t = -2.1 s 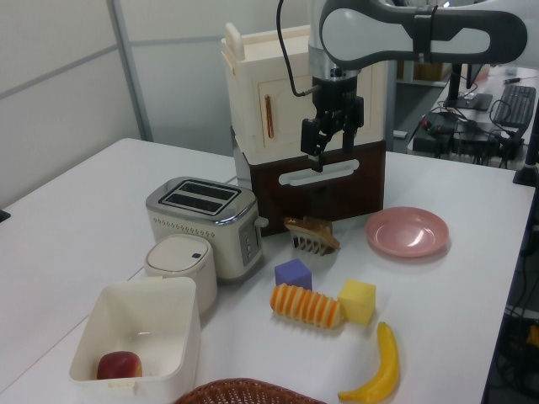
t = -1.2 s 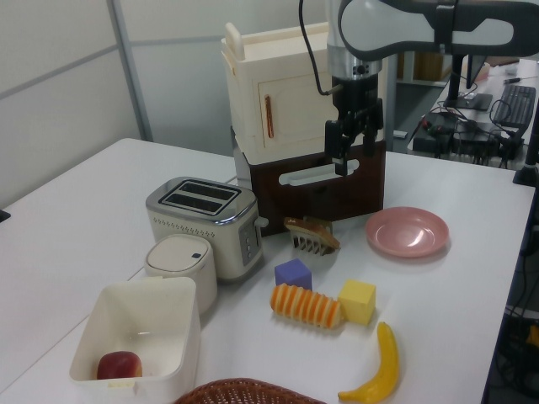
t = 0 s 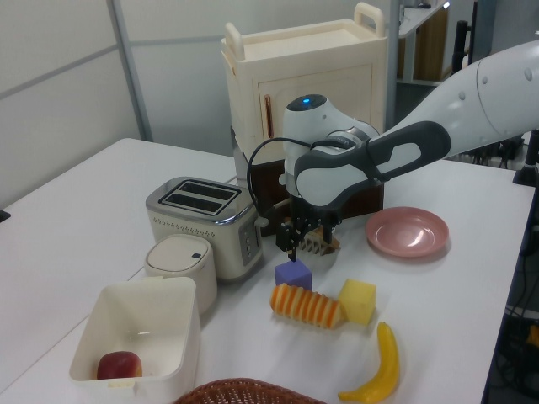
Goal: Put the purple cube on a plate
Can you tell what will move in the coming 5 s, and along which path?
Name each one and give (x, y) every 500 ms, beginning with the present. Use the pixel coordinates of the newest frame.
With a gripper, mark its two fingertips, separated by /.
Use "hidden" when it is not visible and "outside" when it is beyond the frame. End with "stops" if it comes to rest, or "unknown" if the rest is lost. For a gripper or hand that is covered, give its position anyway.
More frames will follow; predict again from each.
purple cube: (293, 278) (293, 278) (293, 278) (294, 277) (299, 256) (326, 207) (374, 188) (398, 200) (397, 219) (400, 231) (402, 231)
gripper: (326, 242)/(294, 259) (317, 240)/(284, 255) (309, 255)/(275, 269) (306, 273)/(279, 285) (304, 263)/(283, 273) (326, 196)/(304, 204) (402, 177)/(379, 184) (406, 201)/(385, 209) (406, 213)/(385, 221) (412, 213)/(385, 224) (403, 200)/(371, 213)

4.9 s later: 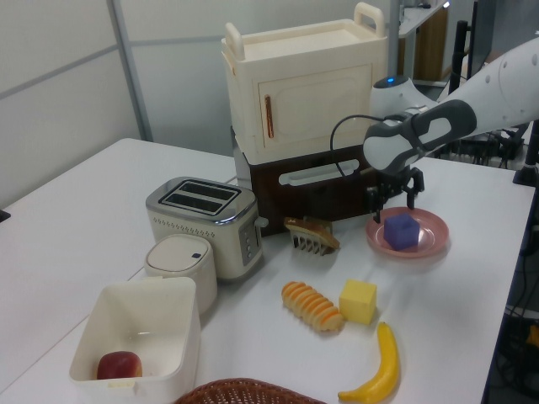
gripper: (410, 207)/(379, 220) (366, 186)/(336, 202) (334, 234)/(305, 258) (359, 242)/(334, 271) (370, 253)/(345, 281) (379, 266)/(354, 293) (379, 282)/(355, 309) (376, 286)/(354, 312) (372, 292)/(357, 309) stops

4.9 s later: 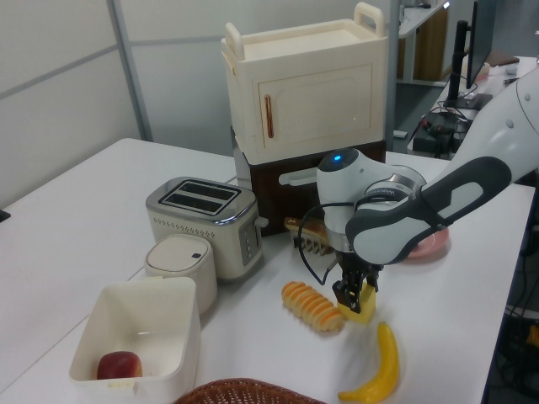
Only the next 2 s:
gripper: (372, 292)/(357, 310) (376, 281)/(354, 310) (361, 216)/(335, 243) (338, 189)/(308, 213) (337, 178)/(306, 199)

